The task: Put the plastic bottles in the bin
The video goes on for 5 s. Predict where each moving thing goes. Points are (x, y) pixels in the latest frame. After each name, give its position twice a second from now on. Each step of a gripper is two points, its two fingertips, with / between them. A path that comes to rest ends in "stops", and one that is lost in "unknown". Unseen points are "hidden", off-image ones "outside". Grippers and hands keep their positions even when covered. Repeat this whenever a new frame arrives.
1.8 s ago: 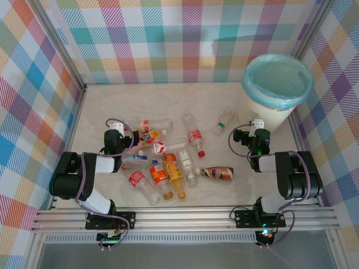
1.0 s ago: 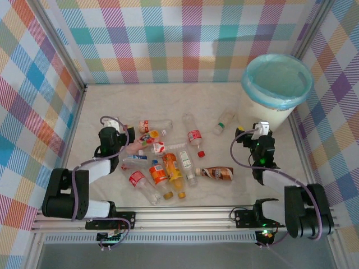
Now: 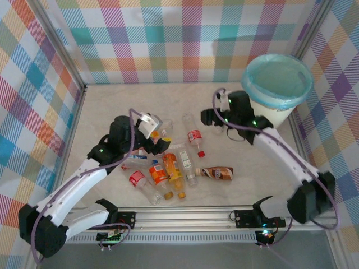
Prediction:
clear cola bottle with red label and red cap: (194, 134) (194, 134) (194, 134) (194, 134) (198, 118) (245, 69) (258, 57) (261, 65) (262, 83) hidden hidden
robot's left gripper: (156, 123)/(169, 138) (164, 135)/(172, 151) (160, 134)/(169, 151) (159, 136)/(168, 152) (157, 131)/(167, 147) (195, 112)/(207, 129) (213, 107)/(228, 121) (228, 91)/(243, 105) (228, 90)/(242, 103) (222, 87)/(236, 98) (193, 92)/(208, 100)
robot's right gripper: (203, 115)/(218, 113) (188, 114)/(202, 113) (182, 120)/(195, 119) (182, 122)/(191, 120) (184, 101)/(193, 99) (237, 46)/(250, 43) (259, 29)/(273, 27) (260, 36)/(275, 36) (256, 53)/(274, 52) (254, 55)/(272, 53) (232, 69)/(248, 64)

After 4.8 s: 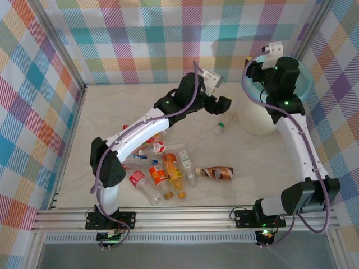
clear bottle with white label: (187, 166) (187, 166) (187, 166) (187, 166) (188, 166) (189, 163) (193, 150) (209, 112) (244, 76) (253, 74) (263, 71)
robot's left gripper: (213, 90)/(228, 100) (164, 100)/(182, 108) (124, 135)/(145, 139) (121, 147)/(142, 149) (123, 148)/(144, 149) (125, 143)/(146, 144) (129, 123)/(150, 124) (155, 98)/(174, 99) (189, 73)/(205, 76) (203, 74)/(218, 77) (208, 80)/(223, 82)
robot's right gripper: (248, 59)/(266, 56) (208, 101)/(222, 95) (180, 139)/(192, 133) (177, 157)/(191, 151) (178, 160)/(192, 155) (180, 160)/(190, 155) (182, 146)/(192, 141) (197, 103)/(208, 99) (239, 60)/(253, 57) (265, 42)/(280, 42) (261, 58)/(275, 56)

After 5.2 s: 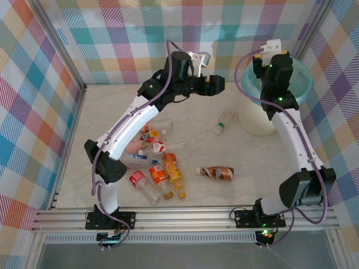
clear bottle with white label: (267, 69) (270, 82) hidden (282, 94) stops
yellow-orange juice bottle: (174, 174) (174, 174) (174, 174) (174, 174) (174, 174) (174, 174) (174, 174) (174, 174) (175, 174) (176, 172) (181, 148)
robot's left gripper: (210, 82)/(224, 84) (209, 85)/(223, 87) (203, 87)/(218, 90) (156, 109)/(174, 112) (136, 139)/(154, 140) (138, 151)/(155, 152) (131, 161)/(148, 160) (131, 161)/(148, 160) (130, 159)/(148, 159) (129, 154)/(147, 154) (130, 123)/(150, 125)
robot's right gripper: (261, 55)/(278, 53) (259, 56)/(280, 52) (255, 57)/(276, 54) (199, 83)/(214, 75) (202, 128)/(216, 125) (184, 154)/(197, 151) (167, 159)/(182, 156) (166, 163)/(179, 160) (164, 166)/(175, 163) (167, 164)/(176, 161) (170, 139)/(179, 135)

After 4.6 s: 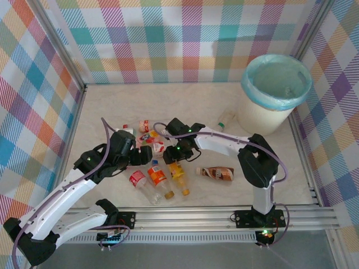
yellow-orange juice bottle: (177, 171) (182, 142) (223, 89) (275, 66) (274, 70) (272, 80) hidden hidden hidden hidden hidden
robot's left gripper: (128, 152)/(147, 152) (135, 114)/(155, 116) (175, 82)/(193, 85) (206, 68)/(220, 72) (205, 74)/(220, 77) (202, 80)/(217, 83) (199, 79)/(214, 82) (195, 77)/(210, 80) (185, 85)/(200, 89) (148, 111)/(165, 114) (123, 128)/(142, 129)
robot's right gripper: (167, 162)/(176, 160) (174, 130)/(183, 126) (216, 76)/(228, 73) (271, 50)/(285, 48) (268, 55)/(282, 53) (263, 56)/(282, 53) (262, 57)/(282, 53) (260, 59)/(281, 55) (236, 77)/(253, 73) (191, 108)/(205, 100) (163, 124)/(176, 115)

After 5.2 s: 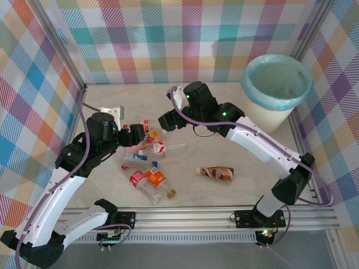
clear bottle with red-and-white label and white cap: (163, 147) (163, 147) (163, 147) (163, 147) (164, 148) (166, 143) (170, 130) (175, 117) (203, 95) (237, 70) (259, 55)
robot's left gripper: (120, 128)/(139, 128) (120, 135)/(137, 132) (119, 137)/(135, 132) (119, 137)/(134, 132) (119, 137)/(135, 132) (118, 137)/(134, 132) (111, 124)/(128, 119) (107, 101)/(124, 97) (120, 72)/(134, 67) (172, 78)/(186, 76) (177, 81)/(191, 80)
robot's right gripper: (160, 121)/(173, 112) (158, 133)/(170, 124) (157, 150)/(163, 136) (159, 156)/(160, 141) (162, 159)/(162, 145) (163, 157)/(163, 147) (165, 149)/(166, 138) (171, 128)/(175, 117) (190, 96)/(198, 87) (233, 66)/(245, 60) (251, 62)/(265, 57)

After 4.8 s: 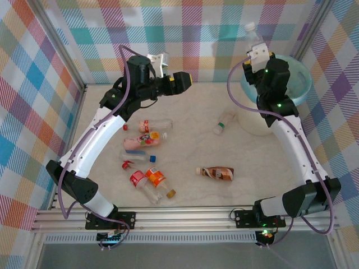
clear bottle with red-and-white label and white cap: (259, 54) (259, 57) (259, 66) (265, 86) (266, 90) stops
bottle with orange label and gold cap: (159, 180) (159, 180) (159, 180) (159, 180) (159, 180) (159, 180) (159, 180) (159, 180) (161, 181) (162, 181) (165, 175)
robot's left gripper: (176, 80)/(190, 79) (182, 84)/(196, 83) (184, 86)/(198, 86) (184, 86)/(198, 86) (167, 85)/(184, 88) (132, 113)/(152, 115) (107, 140)/(128, 138) (102, 138)/(125, 136) (101, 138)/(124, 136) (103, 140)/(126, 137) (108, 139)/(129, 137)
robot's right gripper: (249, 60)/(263, 55) (251, 63)/(265, 58) (251, 64)/(268, 59) (248, 65)/(271, 59) (233, 62)/(254, 55) (195, 112)/(207, 105) (162, 160)/(173, 152) (152, 172)/(164, 165) (150, 178)/(162, 171) (152, 177)/(164, 170) (156, 172)/(166, 166)

